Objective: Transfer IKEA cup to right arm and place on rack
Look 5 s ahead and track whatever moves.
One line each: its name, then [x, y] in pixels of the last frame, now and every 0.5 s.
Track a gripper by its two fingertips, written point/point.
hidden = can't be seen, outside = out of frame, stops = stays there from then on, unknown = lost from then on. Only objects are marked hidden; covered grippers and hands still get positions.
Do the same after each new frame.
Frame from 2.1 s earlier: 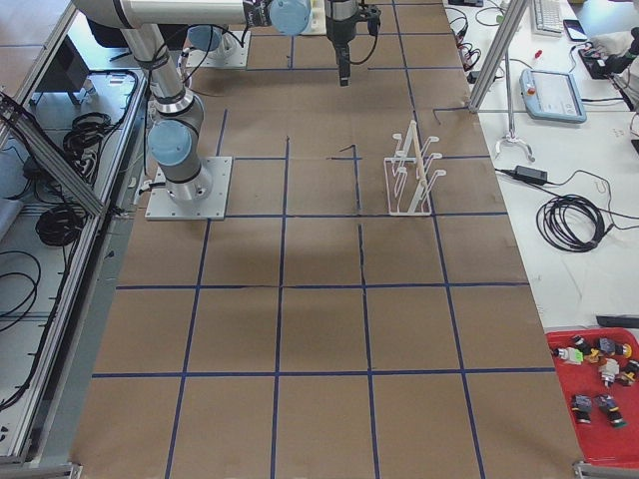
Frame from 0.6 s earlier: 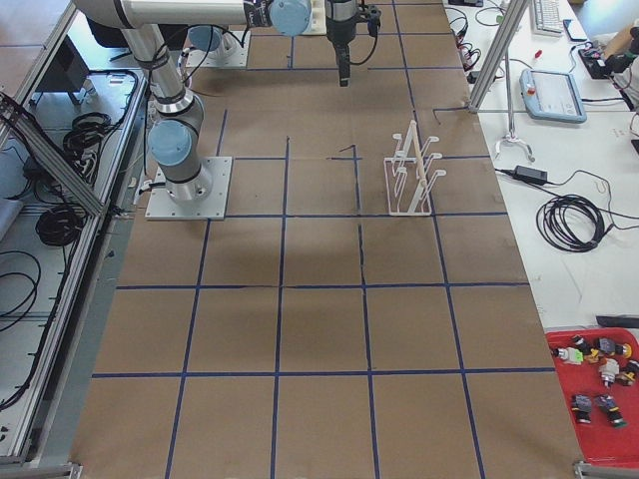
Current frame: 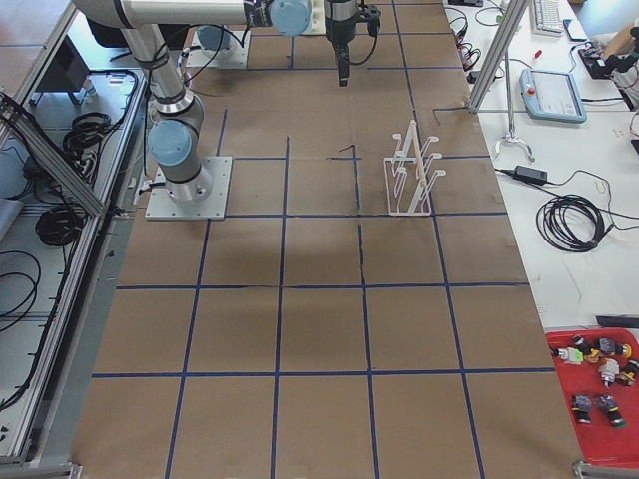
robot's left gripper: outside outside outside [344, 9]/[345, 19] [338, 19]/[339, 29] [336, 17]/[337, 27] [337, 20]/[337, 24] [341, 10]/[341, 11] outside outside outside
robot's right gripper: [341, 66]/[343, 85] [341, 65]/[343, 85] [341, 63]/[342, 83] [341, 63]/[342, 84] [341, 64]/[342, 84] [341, 64]/[342, 84] [341, 64]/[342, 84] [341, 65]/[342, 85] [351, 61]/[352, 82] [370, 52]/[371, 76] [378, 32]/[374, 61]

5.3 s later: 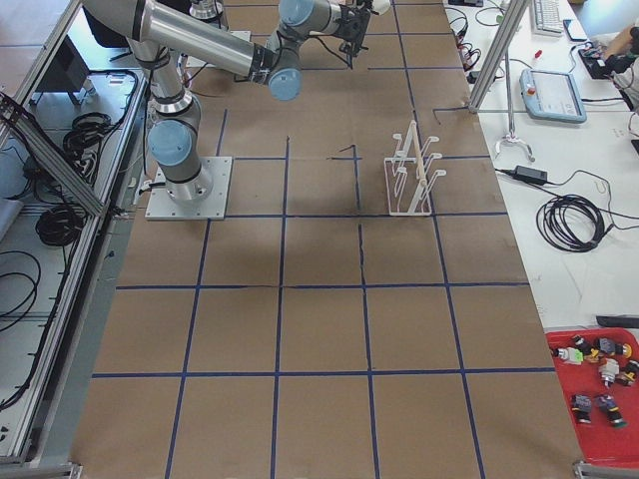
white cup: [379, 3] [367, 10] [359, 16] [354, 20] [350, 24] [348, 26] [350, 26] [351, 26] [351, 26] [353, 27] [368, 35]
robot's left gripper: outside [356, 9]/[356, 9] [344, 16]/[344, 16] [340, 18]/[340, 18] [339, 20]/[339, 20] [339, 20]/[339, 20] [339, 20]/[339, 20] [339, 20]/[339, 20] [340, 19]/[339, 19] [349, 15]/[333, 13] outside
robot's right gripper: [376, 17]/[367, 48] [367, 17]/[355, 44] [364, 21]/[351, 46] [358, 24]/[343, 48] [354, 23]/[338, 45] [357, 20]/[341, 42] [361, 16]/[345, 38] [361, 17]/[347, 36] [360, 18]/[348, 35] [360, 18]/[348, 35] [375, 26]/[365, 44]

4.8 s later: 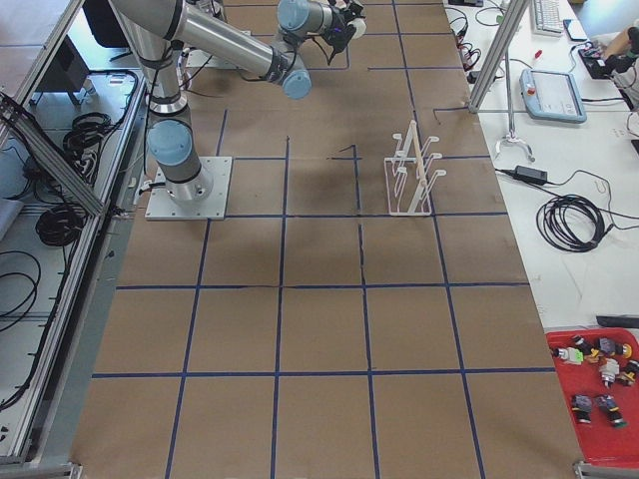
white cup: [354, 27] [381, 43] [408, 58] [424, 77] [433, 98] [442, 119] [439, 134] [435, 147] stops
robot's left gripper: [353, 9]/[337, 7] outside outside outside outside outside outside outside [303, 6]/[301, 16] [301, 15]/[300, 25] [301, 18]/[300, 25]
robot's right gripper: [364, 20]/[352, 37] [390, 33]/[380, 54] [413, 48]/[411, 71] [439, 72]/[441, 93] [449, 94]/[452, 112] [447, 110]/[451, 127] [445, 118]/[449, 135] [442, 118]/[446, 140] [443, 112]/[447, 135] [440, 83]/[444, 107] [416, 54]/[417, 83]

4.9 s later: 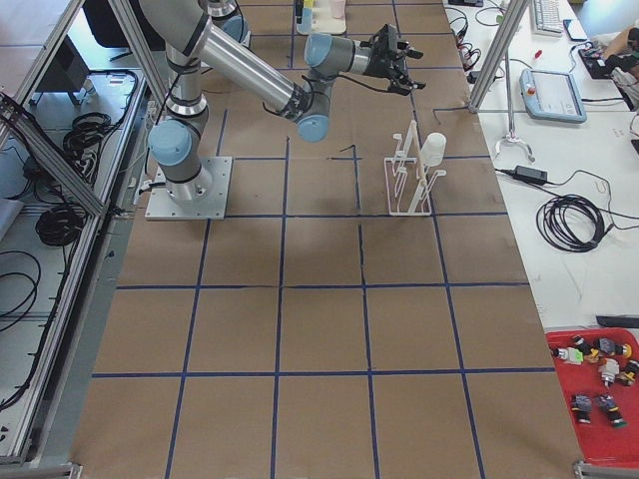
light blue cup: [304, 20] [307, 13] hidden hidden hidden hidden hidden [366, 9] stops
robot's left gripper: [301, 17]/[300, 26] [303, 20]/[303, 20] outside outside outside outside outside [356, 9]/[355, 9] stops
robot's right gripper: [422, 58]/[424, 85] [393, 40]/[393, 71] [375, 28]/[371, 60] [366, 23]/[359, 52] [366, 25]/[357, 52] [367, 26]/[357, 52] [367, 26]/[358, 53] [367, 26]/[358, 53] [364, 26]/[353, 52] [359, 13]/[348, 39] [359, 5]/[347, 31]

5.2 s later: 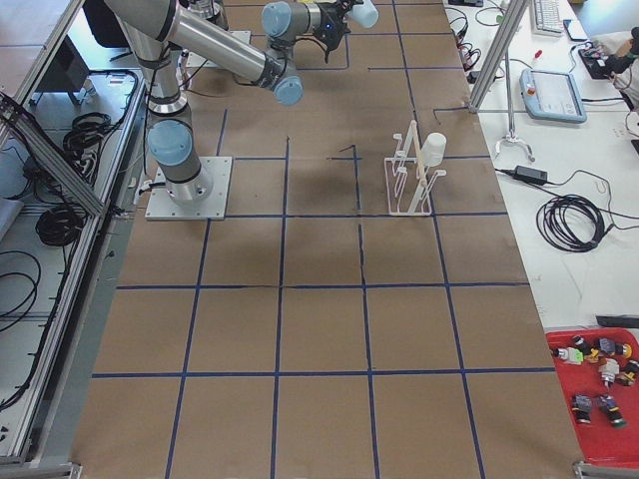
light blue cup: [363, 13] [364, 14] [365, 14] [366, 15] [366, 15] [366, 15] [367, 16] [385, 26] [402, 37] [422, 71] [442, 105]
robot's left gripper: [353, 11]/[352, 11] [352, 11]/[352, 11] [352, 11]/[352, 11] [352, 11]/[352, 11] [353, 11]/[352, 11] [355, 11]/[351, 10] [361, 6]/[343, 3] outside outside outside outside
robot's right gripper: [362, 6]/[350, 31] [371, 5]/[359, 30] [378, 5]/[366, 29] [380, 6]/[367, 30] [379, 10]/[369, 28] [379, 10]/[370, 27] [379, 10]/[370, 27] [389, 13]/[381, 31] [414, 27]/[410, 49] [435, 43]/[435, 65] [460, 82]/[463, 102]

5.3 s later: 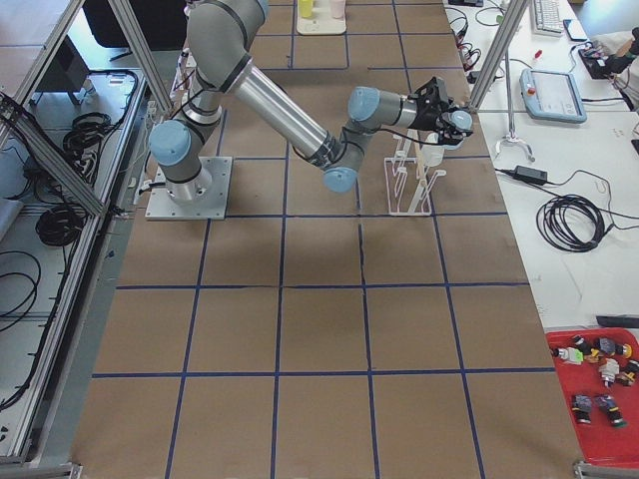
light blue cup: [456, 129] [451, 147] [447, 161] [443, 170] [439, 178] stops
robot's right gripper: [467, 115]/[472, 133] [463, 133]/[468, 150] [458, 147]/[463, 164] [455, 155]/[460, 173] [453, 151]/[459, 176] [456, 138]/[463, 163] [448, 109]/[454, 136] [416, 85]/[419, 111] [365, 72]/[365, 95] [342, 63]/[341, 83] [341, 62]/[340, 82]

